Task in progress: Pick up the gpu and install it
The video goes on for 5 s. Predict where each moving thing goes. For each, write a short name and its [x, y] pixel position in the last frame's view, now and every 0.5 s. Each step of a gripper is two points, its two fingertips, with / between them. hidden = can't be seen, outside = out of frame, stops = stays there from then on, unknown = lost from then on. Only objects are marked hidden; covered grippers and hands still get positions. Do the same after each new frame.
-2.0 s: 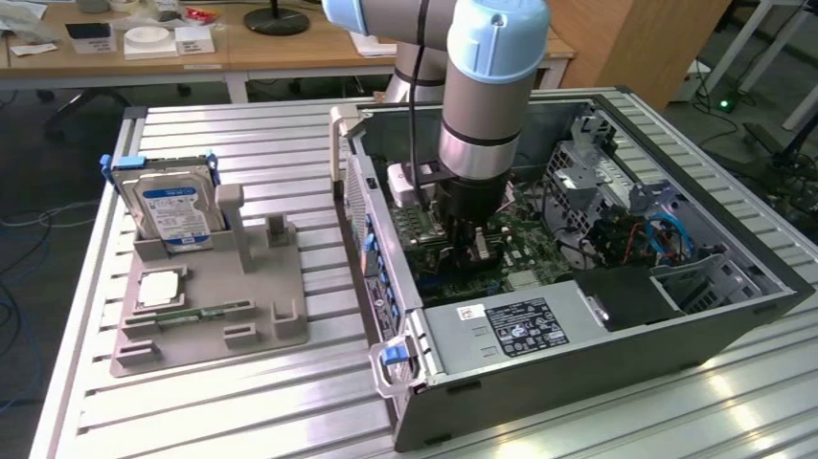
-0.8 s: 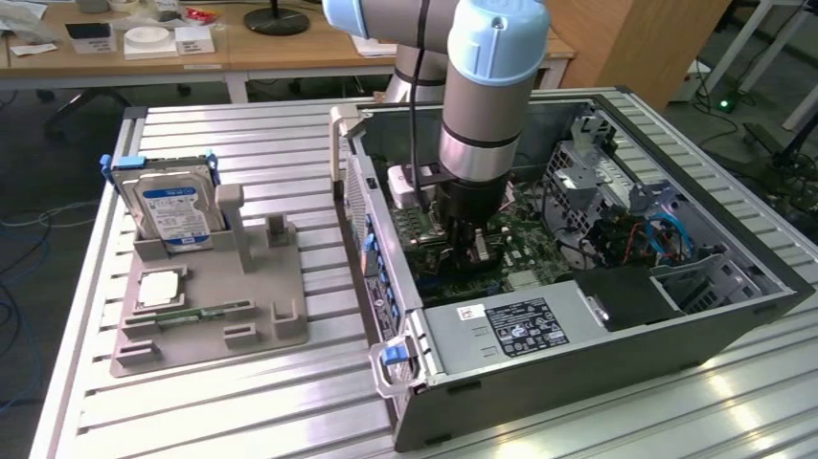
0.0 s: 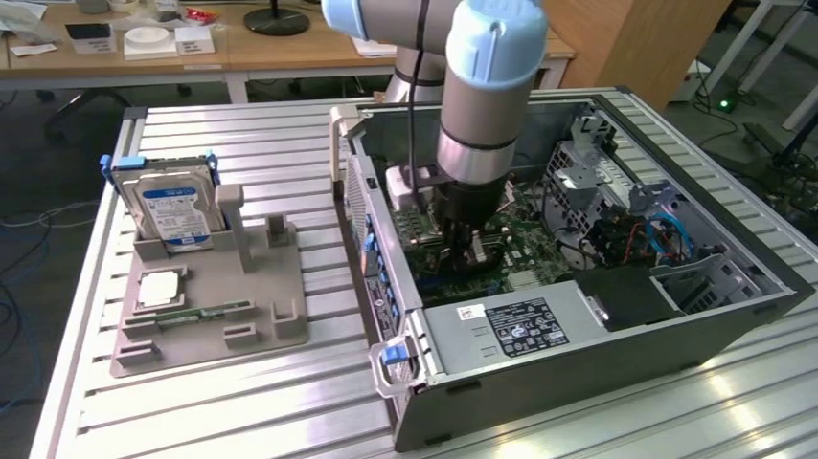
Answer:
gripper: [451, 263]/[455, 274] [450, 260]/[456, 274] [452, 255]/[458, 270] [455, 249]/[461, 263] [458, 241]/[464, 256] [461, 234]/[467, 248] [462, 232]/[468, 246] [464, 237]/[466, 240] stops

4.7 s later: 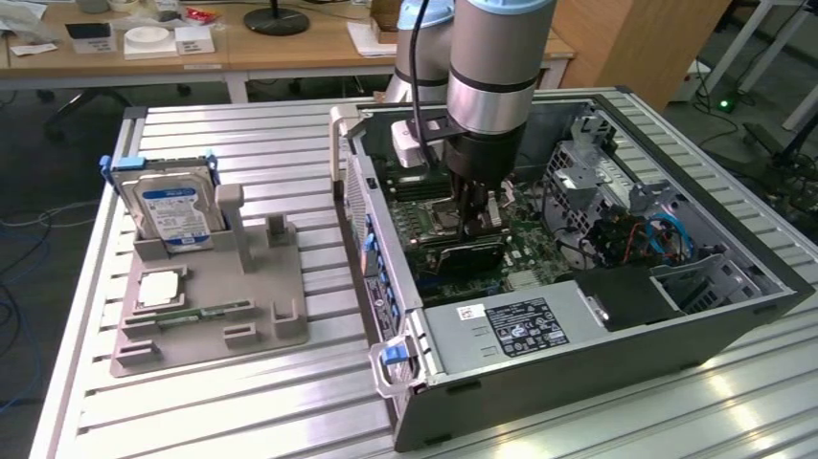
gripper: [465, 238]/[465, 239] [464, 239]/[464, 239] [455, 240]/[455, 240] [452, 239]/[452, 239] [443, 241]/[443, 241] [441, 241]/[441, 241] [440, 241]/[440, 241] [436, 241]/[436, 241] [430, 238]/[431, 239] [425, 235]/[426, 236] [426, 229]/[426, 229]

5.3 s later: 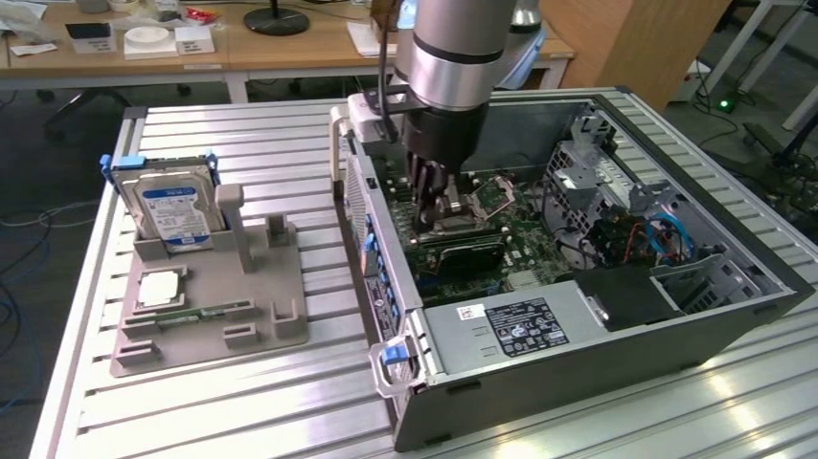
gripper: [422, 229]/[422, 229] [414, 229]/[415, 230] [407, 229]/[408, 230] [403, 229]/[403, 229] [401, 229]/[402, 230] stops

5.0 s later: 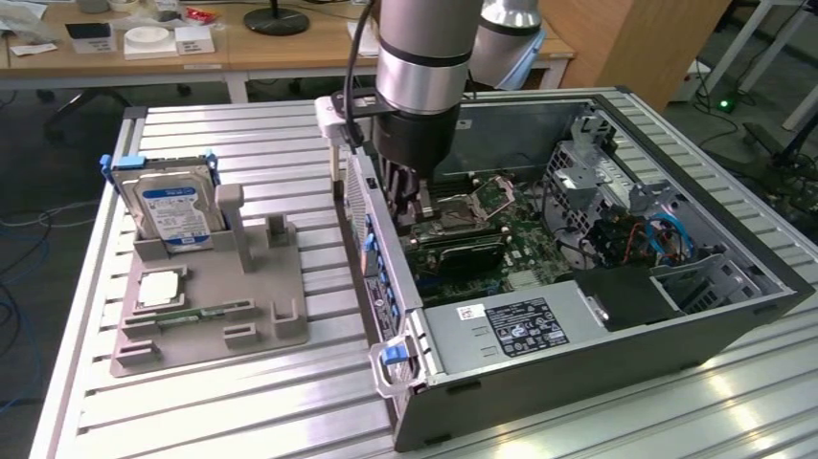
gripper: [398, 233]/[398, 234] [397, 234]/[398, 234] [401, 234]/[401, 234] [408, 233]/[408, 234] [408, 237]/[408, 237] [408, 241]/[408, 241] [417, 241]/[417, 241] [424, 241]/[424, 242] [425, 245]/[425, 245] stops

